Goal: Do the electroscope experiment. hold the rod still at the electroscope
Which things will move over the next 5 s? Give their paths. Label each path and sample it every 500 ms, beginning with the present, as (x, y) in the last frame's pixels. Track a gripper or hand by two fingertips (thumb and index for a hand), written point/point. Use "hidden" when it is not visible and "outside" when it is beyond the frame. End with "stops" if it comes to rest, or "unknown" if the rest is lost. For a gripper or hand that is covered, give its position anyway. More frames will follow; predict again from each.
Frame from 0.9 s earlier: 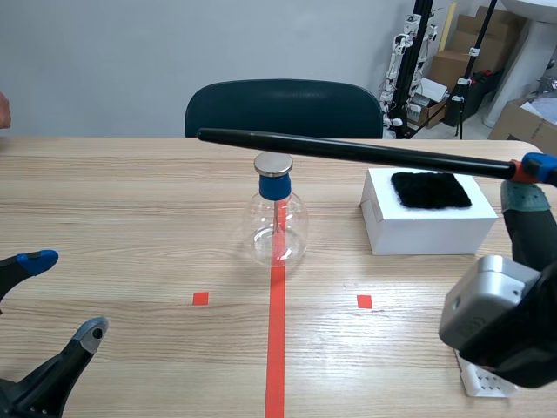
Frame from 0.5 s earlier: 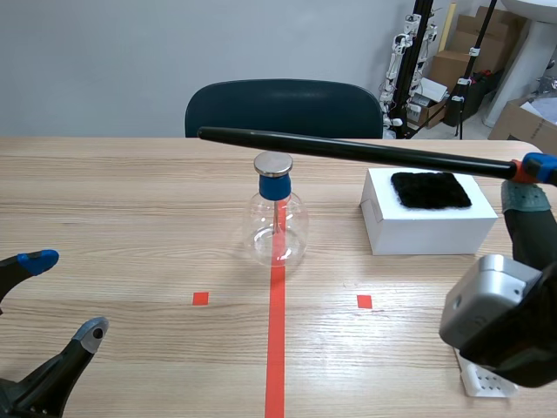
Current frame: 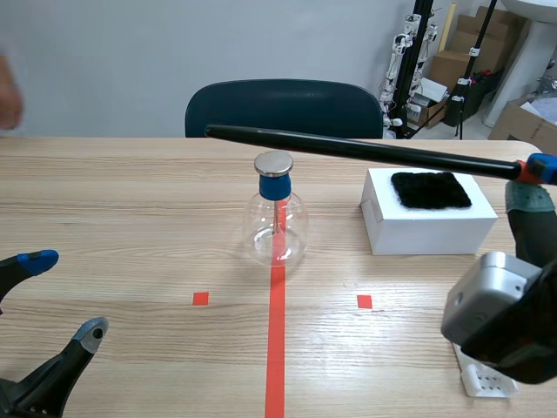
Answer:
black rod with red band: (385, 152) (450, 70) (464, 47) (413, 100) (404, 108) stops
hand on the left: outside outside outside outside outside (128, 89)/(127, 99) (247, 122)/(264, 137) (259, 150)/(278, 165) (40, 96)/(36, 103) outside outside
hand on the right: (5, 124)/(15, 127) outside outside (55, 119)/(67, 132) (84, 101)/(106, 114) (182, 94)/(191, 94) (214, 91)/(226, 98) (216, 91)/(229, 98) (205, 86)/(215, 89) (145, 90)/(157, 95) (85, 94)/(99, 101)
robot's right gripper: (520, 192)/(531, 180) outside (540, 78)/(547, 66) (478, 107)/(481, 97) (466, 111)/(467, 101) stops

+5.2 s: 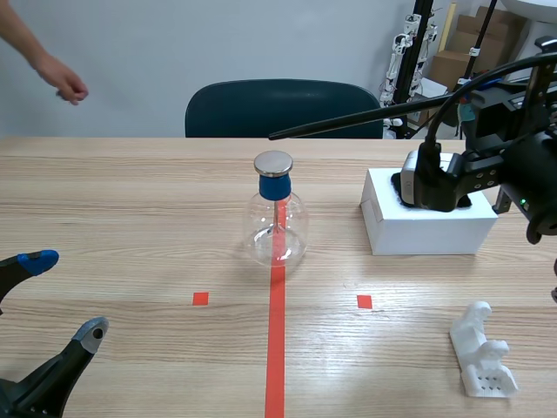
black rod with red band: (406, 108) (406, 108) (401, 111) (412, 120) (405, 157) (387, 212) (373, 257) (378, 256) (379, 256) (375, 256) (373, 256)
robot's right gripper: (469, 110)/(471, 101) (469, 110)/(471, 101) (462, 113)/(464, 103) (498, 137)/(501, 127) (538, 248)/(548, 236) (520, 317)/(532, 305) (516, 312)/(528, 301) (518, 313)/(531, 301) (521, 313)/(533, 302) (518, 312)/(530, 301) (516, 312)/(528, 301)

